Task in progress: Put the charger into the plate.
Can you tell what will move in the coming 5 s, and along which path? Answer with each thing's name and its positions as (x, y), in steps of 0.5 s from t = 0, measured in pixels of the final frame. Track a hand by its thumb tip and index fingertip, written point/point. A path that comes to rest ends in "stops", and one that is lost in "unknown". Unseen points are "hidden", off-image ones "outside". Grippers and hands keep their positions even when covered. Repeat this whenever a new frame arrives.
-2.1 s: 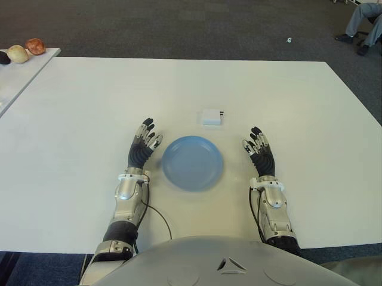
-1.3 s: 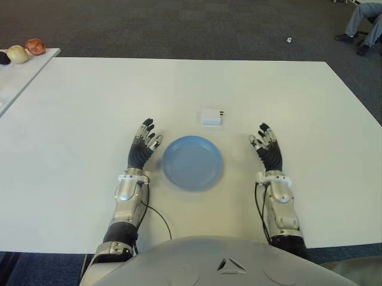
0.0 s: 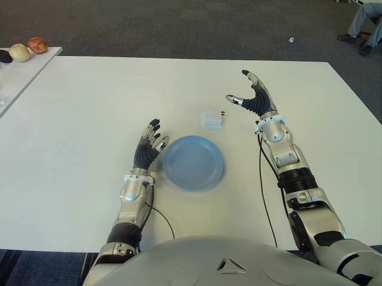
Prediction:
left robot hand: (168, 137)/(156, 119) (169, 138)/(158, 120) (172, 139)/(161, 121) (175, 140)/(164, 121) (173, 139)/(162, 121) (166, 136)/(153, 121) (160, 135)/(147, 121) (158, 136)/(145, 122) (155, 138)/(142, 124) (153, 140)/(140, 125) (152, 140)/(139, 127)
right robot hand: (227, 97)/(242, 71) (222, 110)/(234, 84) (221, 121)/(228, 96) (220, 129)/(224, 103) (218, 130)/(220, 104) (217, 130)/(218, 104) (217, 129)/(216, 103) (216, 134)/(213, 107) (212, 142)/(207, 116) (210, 140)/(204, 117) (208, 139)/(202, 117)

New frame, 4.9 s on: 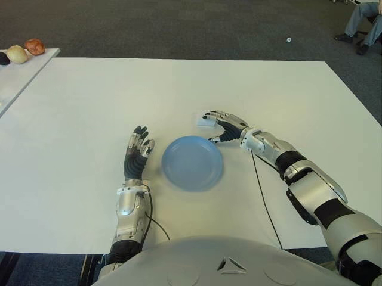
white charger: (207, 118) (207, 118) (217, 121) (234, 128) (262, 150) (270, 160) stops
right robot hand: (208, 139)/(202, 117) (207, 138)/(202, 116) (216, 137)/(212, 114) (230, 136)/(224, 113) (245, 154)/(237, 128) (252, 166)/(242, 135) (253, 166)/(243, 134) (253, 166)/(244, 133) (253, 154)/(249, 123) (253, 134)/(257, 105) (254, 131)/(258, 104)

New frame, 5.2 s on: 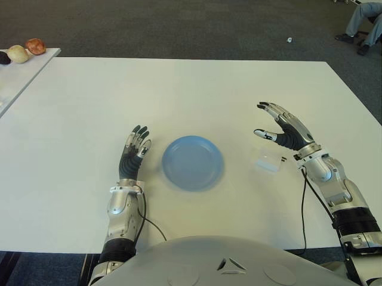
white charger: (270, 160) (270, 160) (270, 160) (269, 160) (268, 158) (266, 156) (265, 154) (265, 153) (265, 151) stops
right robot hand: (254, 132)/(257, 105) (256, 138)/(258, 112) (257, 152)/(258, 126) (258, 159)/(259, 136) (257, 160)/(259, 138) (256, 161)/(259, 140) (256, 162)/(259, 140) (254, 161)/(258, 140) (253, 161)/(257, 139) (252, 156)/(257, 133) (250, 149)/(257, 125)

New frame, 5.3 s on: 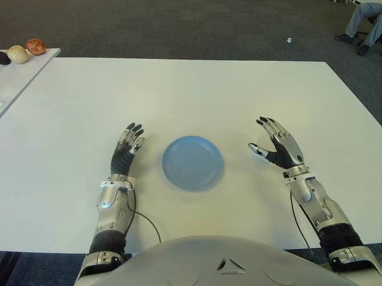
right robot hand: (249, 145)/(257, 120) (246, 146)/(255, 121) (245, 147)/(255, 122) (245, 150)/(254, 126) (248, 154)/(255, 130) (249, 155)/(257, 133) stops

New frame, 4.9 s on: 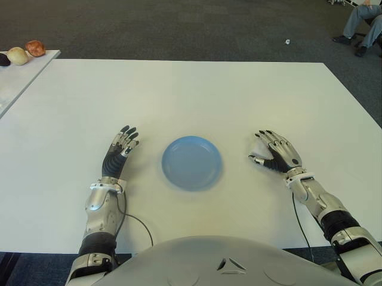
right robot hand: (248, 157)/(255, 134) (247, 157)/(253, 133) (247, 157)/(253, 132) (249, 157)/(256, 130) (250, 153)/(259, 128) (251, 149)/(260, 126) (252, 148)/(259, 129) (252, 149)/(259, 129) (251, 156)/(256, 134) (249, 158)/(255, 135) (248, 158)/(254, 135)

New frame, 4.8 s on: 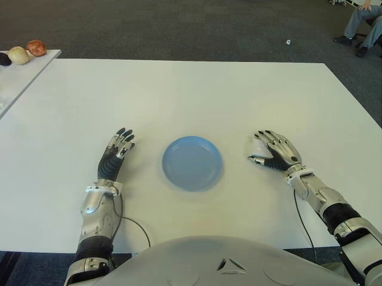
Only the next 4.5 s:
white charger: (263, 148) (263, 148) (263, 148) (263, 148) (263, 148) (263, 148) (260, 151) (252, 145) (236, 127) (214, 117)
right robot hand: (248, 158)/(254, 135) (248, 158)/(254, 135) (248, 158)/(255, 134) (249, 158)/(257, 135) (249, 159)/(259, 137) (249, 159)/(261, 138) (246, 163)/(258, 141) (237, 159)/(250, 134) (219, 142)/(234, 114) (196, 132)/(213, 103)

